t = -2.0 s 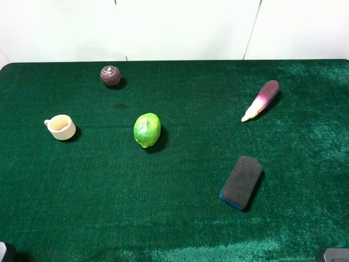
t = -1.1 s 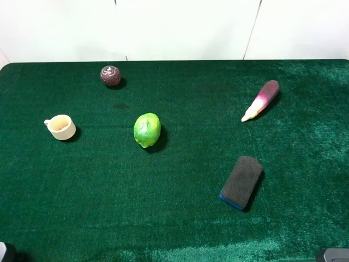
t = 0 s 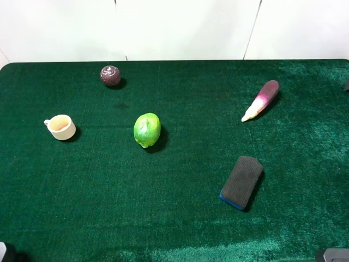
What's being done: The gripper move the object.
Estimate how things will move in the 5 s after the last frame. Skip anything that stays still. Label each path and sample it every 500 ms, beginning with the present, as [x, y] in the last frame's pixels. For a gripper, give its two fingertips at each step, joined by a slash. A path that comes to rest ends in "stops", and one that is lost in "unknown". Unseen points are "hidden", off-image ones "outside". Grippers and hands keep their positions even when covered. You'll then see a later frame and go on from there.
black robot gripper: [344, 91]/[348, 105] [339, 98]/[348, 113] [294, 118]/[348, 134] [247, 134]/[302, 150] [222, 152]/[274, 169] [217, 166]/[265, 182] [214, 175]/[260, 188] [214, 180]/[258, 193] [217, 181]/[255, 192] [224, 182]/[252, 190] [224, 181]/[252, 189]

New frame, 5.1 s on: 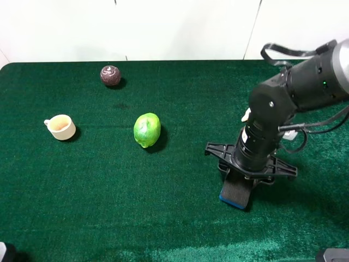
black and blue board eraser: [239, 181] [238, 160] [246, 131] [278, 103] [300, 87] [302, 87] [300, 94] [299, 99] [296, 103] [294, 106] [293, 107]
black robot gripper: [224, 181]/[252, 189] [221, 159]/[252, 166] [227, 132]/[260, 138] [259, 104]/[291, 111] [282, 88]/[312, 95] [286, 88]/[313, 94] [284, 95]/[311, 99] [284, 95]/[315, 100] [285, 90]/[321, 97] [286, 86]/[327, 94] [298, 62]/[336, 72]

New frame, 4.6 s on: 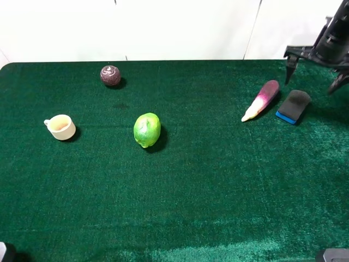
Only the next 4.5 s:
black robot gripper: [286, 85]/[328, 94] [302, 57]/[338, 66] [318, 29]/[347, 38] [328, 25]/[348, 34] outside outside outside outside outside outside

